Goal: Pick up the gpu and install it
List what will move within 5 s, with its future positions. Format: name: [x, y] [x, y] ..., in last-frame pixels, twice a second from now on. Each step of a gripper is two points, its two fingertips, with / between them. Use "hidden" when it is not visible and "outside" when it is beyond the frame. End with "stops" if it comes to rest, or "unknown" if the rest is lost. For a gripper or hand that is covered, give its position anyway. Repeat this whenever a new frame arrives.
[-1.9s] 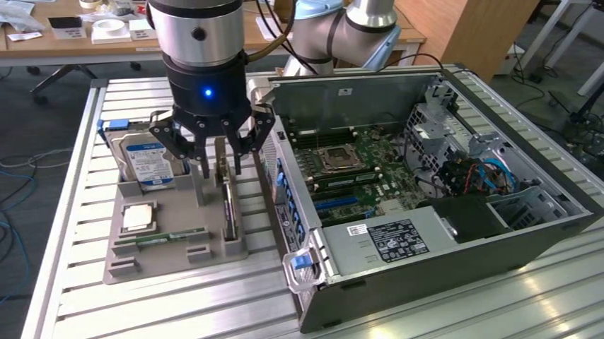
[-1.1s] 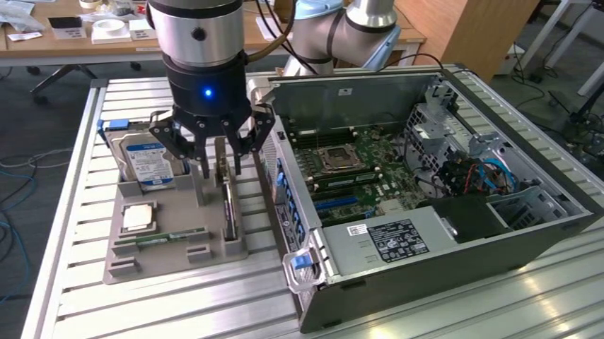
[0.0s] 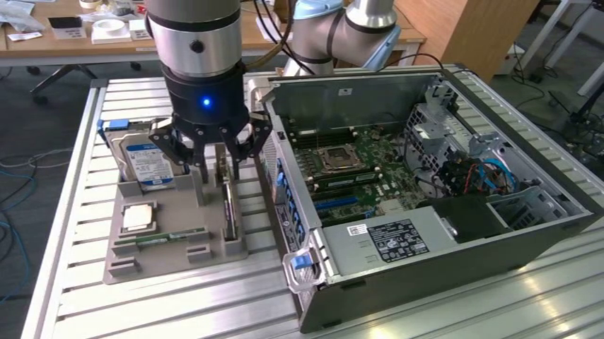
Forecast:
gripper: [235, 176]/[207, 179] [234, 179]/[206, 182] [233, 183]/[206, 186] [233, 187]/[206, 190] [234, 189]/[207, 192] stops

